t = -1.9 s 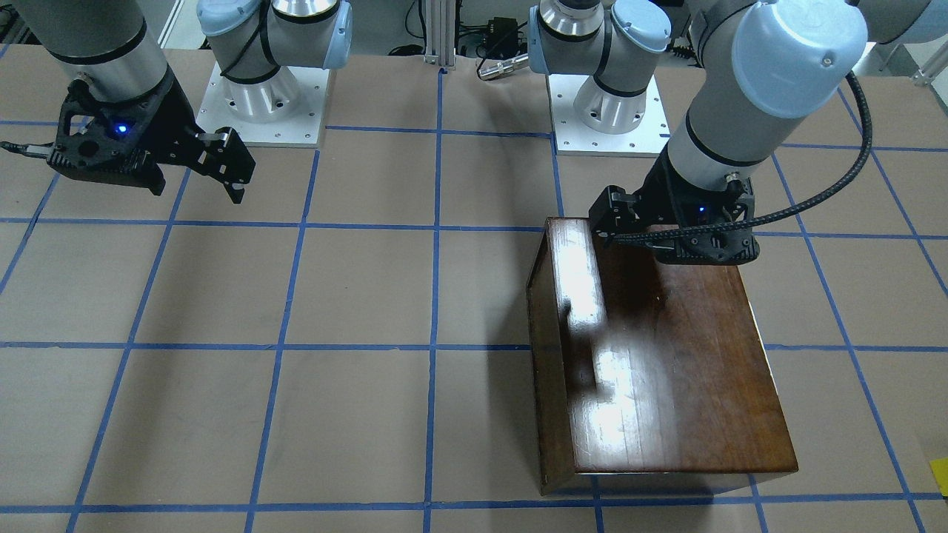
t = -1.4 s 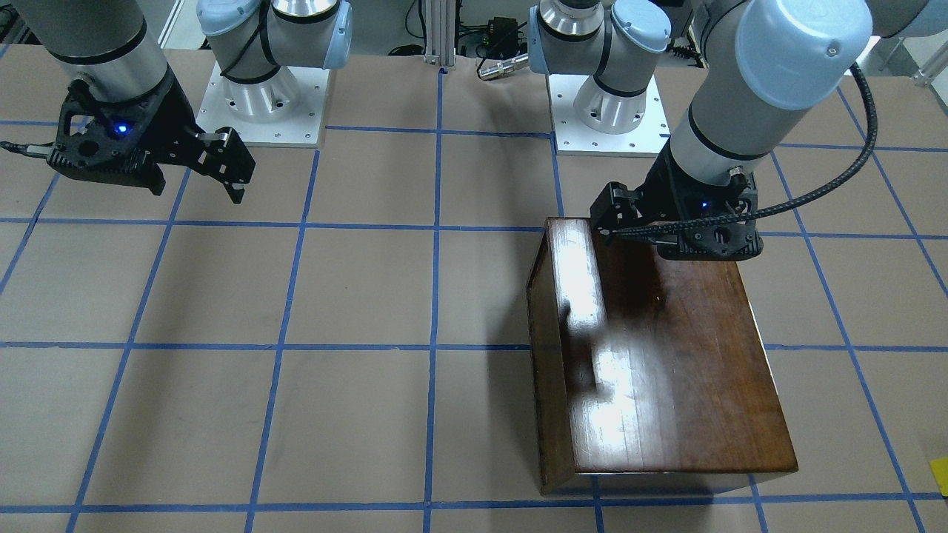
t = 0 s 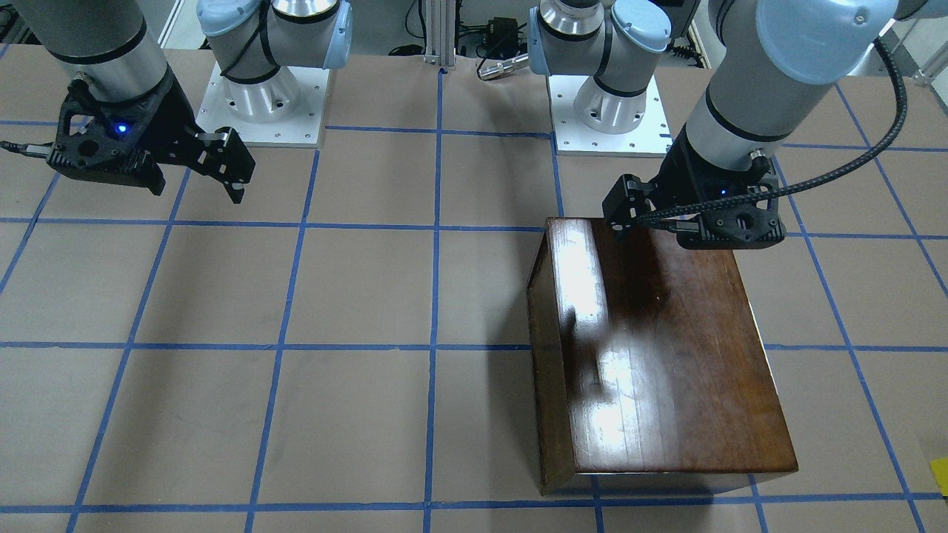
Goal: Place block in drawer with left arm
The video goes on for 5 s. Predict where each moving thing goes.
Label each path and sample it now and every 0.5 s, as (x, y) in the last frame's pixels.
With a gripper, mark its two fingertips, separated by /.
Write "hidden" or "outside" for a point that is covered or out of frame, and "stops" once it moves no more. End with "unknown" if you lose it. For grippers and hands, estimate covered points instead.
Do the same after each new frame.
robot's left gripper: (695, 237)/(626, 238) (763, 248)/(696, 251) (853, 273)/(790, 271) (868, 323)/(810, 313) (833, 354)/(782, 336) (805, 359)/(758, 341) (796, 362)/(751, 344) (790, 364)/(746, 347) (791, 369)/(748, 352) (810, 374)/(763, 357) (822, 371)/(777, 352)

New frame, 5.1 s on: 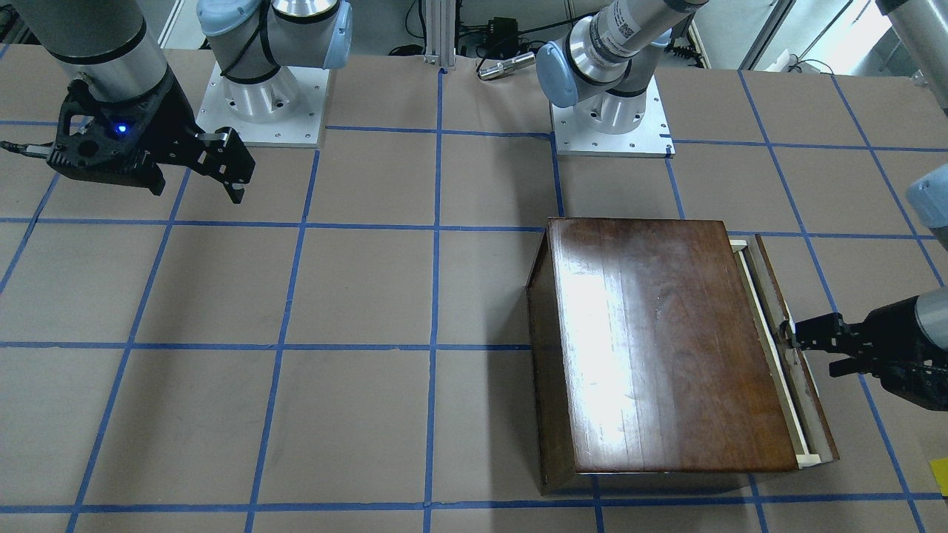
wooden drawer: (732, 351) (745, 351) (752, 351) (759, 351) (766, 351) (771, 351) (774, 351) stops
robot's left gripper: (826, 369)/(781, 350) (843, 375)/(797, 353) (861, 386)/(814, 363) (875, 389)/(826, 365) (869, 378)/(823, 354) (886, 384)/(839, 359) (904, 391)/(854, 364) outside/(896, 371) outside/(938, 415) outside outside/(944, 466)

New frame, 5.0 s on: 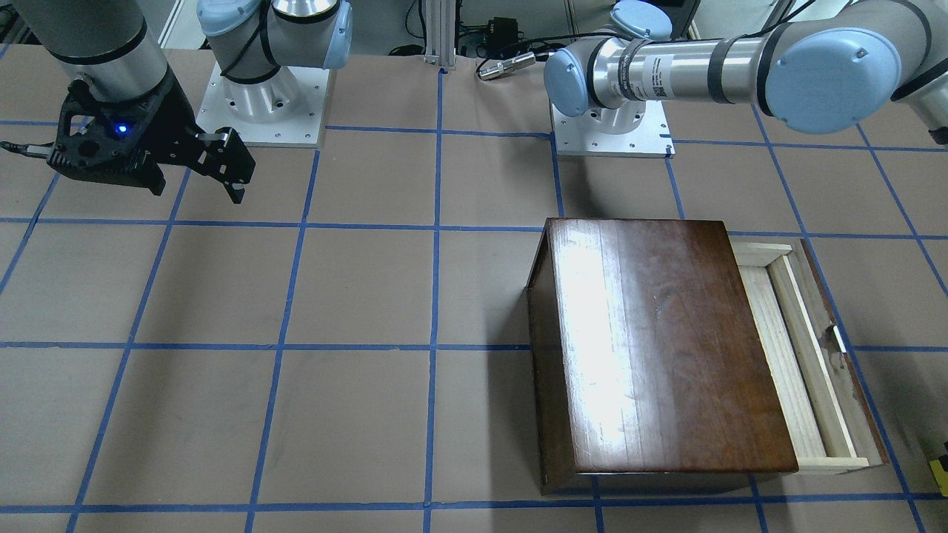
yellow block: (946, 475) (946, 475) (932, 443) (916, 407) (900, 371) (860, 365) (815, 363) (793, 364) stops
robot's left gripper: outside/(944, 466) outside/(946, 470) outside outside (935, 364)/(898, 361) (854, 352)/(822, 350) (817, 358)/(788, 357) (800, 364)/(772, 362) (824, 361)/(773, 359) (840, 344)/(787, 346) (830, 316)/(763, 313)

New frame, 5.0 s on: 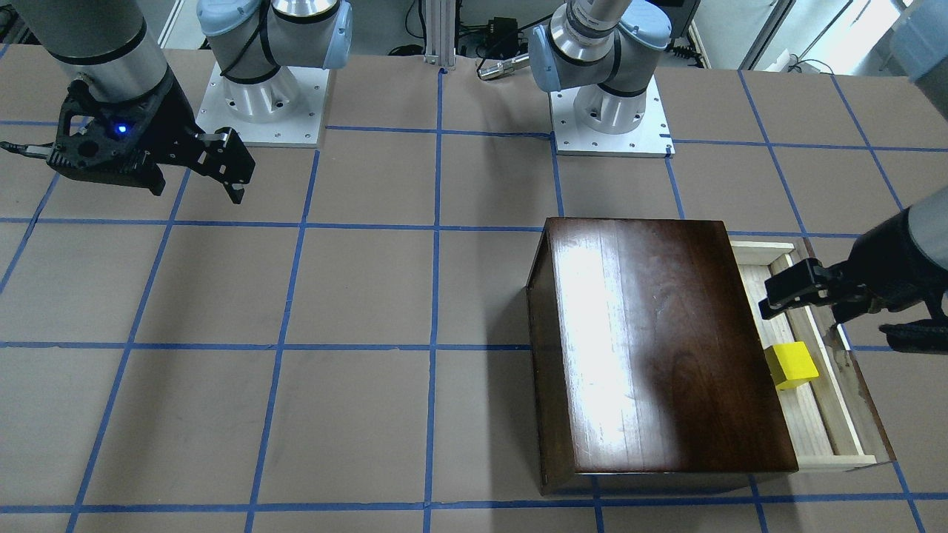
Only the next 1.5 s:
robot's left gripper: (831, 317)/(764, 314) (747, 292)/(674, 290) (681, 267)/(611, 267) (675, 250)/(607, 250)

